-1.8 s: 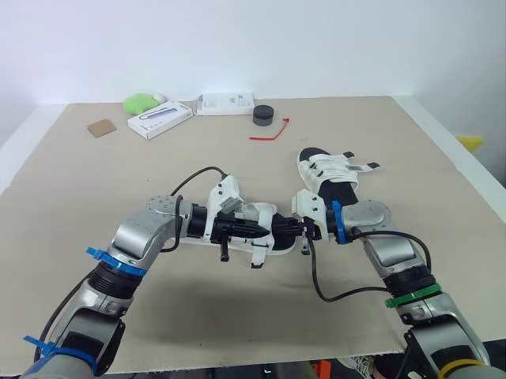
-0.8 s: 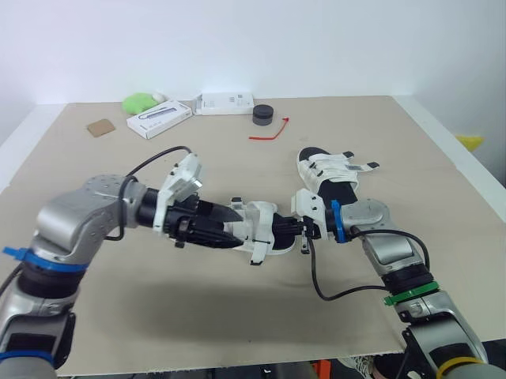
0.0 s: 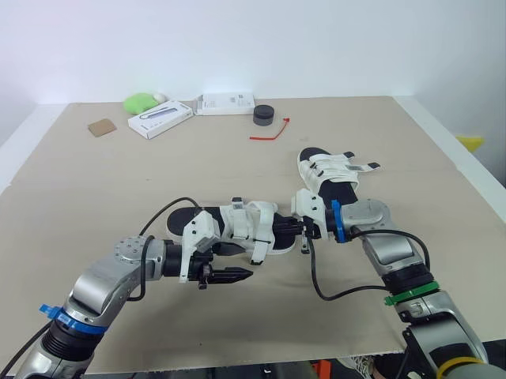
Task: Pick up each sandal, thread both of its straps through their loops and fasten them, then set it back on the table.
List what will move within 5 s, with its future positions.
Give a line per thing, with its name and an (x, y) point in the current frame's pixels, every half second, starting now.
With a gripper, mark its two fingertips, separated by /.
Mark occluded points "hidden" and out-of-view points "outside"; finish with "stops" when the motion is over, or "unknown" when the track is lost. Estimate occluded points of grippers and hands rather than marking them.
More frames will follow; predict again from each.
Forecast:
left gripper: (246, 250)/(253, 273) (254, 251)/(261, 274) (258, 261)/(263, 274) (255, 277)/(258, 280) (248, 283)/(248, 295) (250, 262)/(236, 308) (265, 261)/(250, 288) (265, 272)/(255, 285) (258, 267)/(253, 272) (263, 262)/(250, 278) (273, 264)/(260, 278)

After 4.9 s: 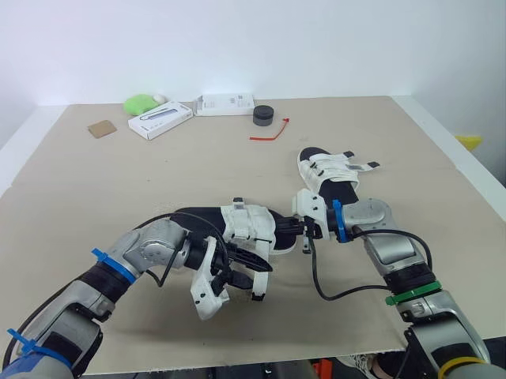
left gripper: (273, 270)/(259, 286) (274, 240)/(267, 249) (276, 211)/(276, 212) (267, 200)/(270, 198) (261, 203)/(263, 201) (259, 206)/(263, 205) (263, 201)/(266, 200) (266, 196)/(269, 195) (265, 197)/(267, 196) (256, 189)/(258, 190) (229, 154)/(234, 169)

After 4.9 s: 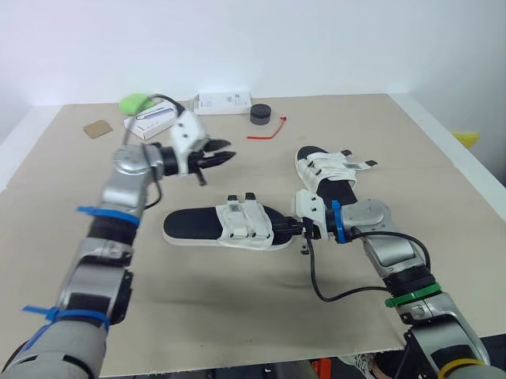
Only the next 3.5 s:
white and black strap sandal: (229, 225) (231, 225) (232, 225) (232, 225) (230, 222) (212, 212) (188, 201) (165, 190)
left gripper: (231, 143)/(236, 153) (220, 196)/(222, 235) (231, 193)/(233, 232) (242, 191)/(244, 228) (244, 199)/(246, 219) (221, 188)/(225, 201) (192, 172)/(198, 182) (163, 156)/(172, 163)
right gripper: (274, 230)/(270, 227) (273, 230)/(270, 227) (275, 231)/(272, 229) (290, 214)/(287, 242) (293, 205)/(291, 242) (289, 197)/(285, 233) (284, 189)/(277, 223) (280, 182)/(269, 212)

